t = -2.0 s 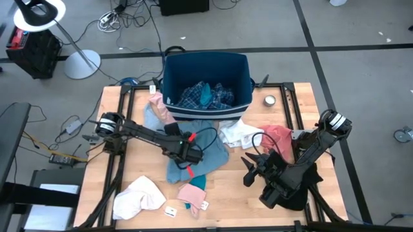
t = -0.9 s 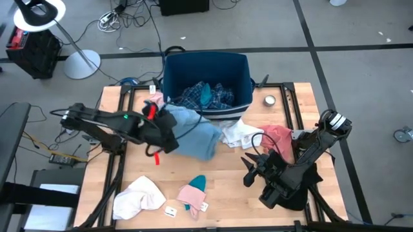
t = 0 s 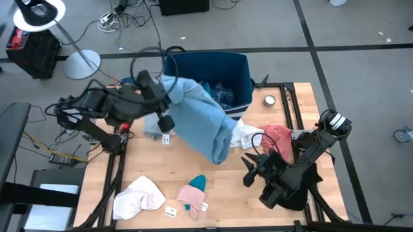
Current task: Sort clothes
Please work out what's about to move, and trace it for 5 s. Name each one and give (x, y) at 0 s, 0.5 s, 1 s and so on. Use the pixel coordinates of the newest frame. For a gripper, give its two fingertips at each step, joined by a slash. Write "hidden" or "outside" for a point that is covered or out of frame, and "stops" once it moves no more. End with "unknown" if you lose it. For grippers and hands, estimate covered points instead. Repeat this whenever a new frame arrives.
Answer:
light blue garment: (201, 119) (206, 89) (206, 68) (210, 86) (210, 93) stops
robot's left gripper: (177, 89)/(178, 90) (181, 53)/(181, 55) (184, 40)/(185, 41) (197, 69)/(198, 71) (208, 90)/(209, 92) (212, 99)/(212, 100) (209, 95)/(212, 100) (205, 88)/(207, 93) (195, 92)/(196, 99) (182, 109)/(184, 116) (170, 127)/(171, 132)

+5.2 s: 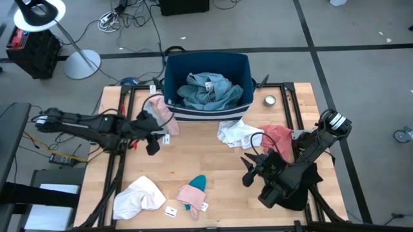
gray sock: (154, 122) (154, 122) (154, 123) (155, 124) (157, 124) (161, 119) (169, 105) (177, 90) (182, 85) (185, 92) (183, 96)
robot's left gripper: (164, 129)/(166, 134) (153, 123)/(156, 127) (153, 120)/(157, 122) (155, 127)/(158, 129) (161, 129)/(161, 129) (157, 117)/(157, 117) (158, 100)/(158, 100) (176, 78)/(176, 78) (185, 80)/(185, 80) (182, 88)/(183, 90) (180, 83)/(182, 86)

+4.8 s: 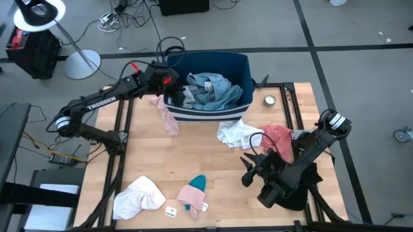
light pink sock: (164, 113) (164, 113) (164, 113) (164, 113) (164, 113) (164, 113) (164, 115) (158, 108) (159, 91) (174, 77) (180, 80)
robot's left gripper: (183, 85)/(185, 88) (172, 83)/(174, 86) (152, 99)/(154, 102) (159, 112)/(162, 113) (162, 114)/(165, 116) (165, 118)/(168, 119) (167, 124)/(167, 124) (157, 111)/(157, 111) (154, 84)/(154, 84) (171, 67)/(171, 67) (180, 59)/(180, 59)

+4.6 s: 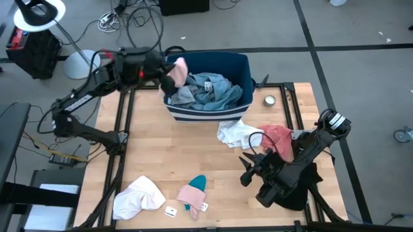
light pink sock: (176, 75) (181, 81) (186, 87) (191, 95) stops
robot's left gripper: (174, 64)/(174, 64) (179, 63)/(179, 63) (183, 86)/(183, 87) (186, 95)/(187, 95) (187, 87)/(189, 90) (179, 94)/(182, 98) (165, 122)/(166, 126) (166, 140)/(166, 144) (165, 146)/(164, 150) (161, 143)/(160, 147) (160, 143)/(159, 147)
robot's right gripper: (240, 157)/(243, 153) (240, 157)/(243, 153) (240, 157)/(243, 153) (240, 157)/(243, 153) (240, 157)/(243, 153) (240, 157)/(243, 154) (240, 158)/(243, 155) (239, 156)/(243, 153) (234, 135)/(239, 132) (231, 132)/(241, 125) (233, 135)/(242, 130)

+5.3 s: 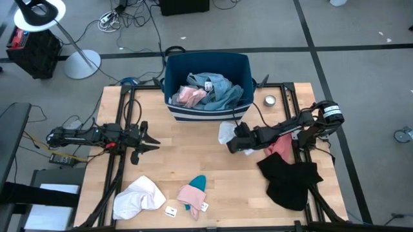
white cloth: (237, 137) (237, 141) (230, 109) (225, 102) (220, 95) (222, 96) stops
robot's right gripper: (237, 138)/(238, 138) (240, 138)/(241, 137) (237, 110)/(238, 109) (224, 68)/(225, 68) (223, 92)/(224, 91) (219, 100)/(224, 97) (220, 95)/(230, 88) (239, 109)/(249, 102) (253, 130)/(263, 126) (263, 144)/(272, 142) (266, 146)/(268, 145)

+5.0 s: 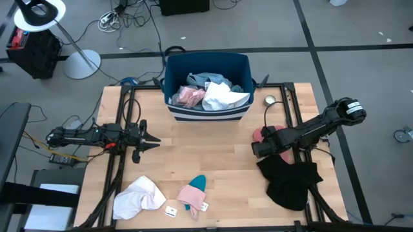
coral pink cloth: (274, 141) (261, 125) (251, 108) (233, 90) (212, 82) (211, 93) (210, 93) (210, 91) stops
robot's right gripper: (266, 146)/(268, 145) (269, 124)/(269, 124) (260, 95)/(260, 95) (234, 67)/(234, 67) (221, 73)/(221, 73) (210, 96)/(210, 96) (205, 103)/(208, 101) (214, 89)/(219, 85) (231, 110)/(239, 103) (240, 149)/(253, 143) (261, 168)/(274, 165)

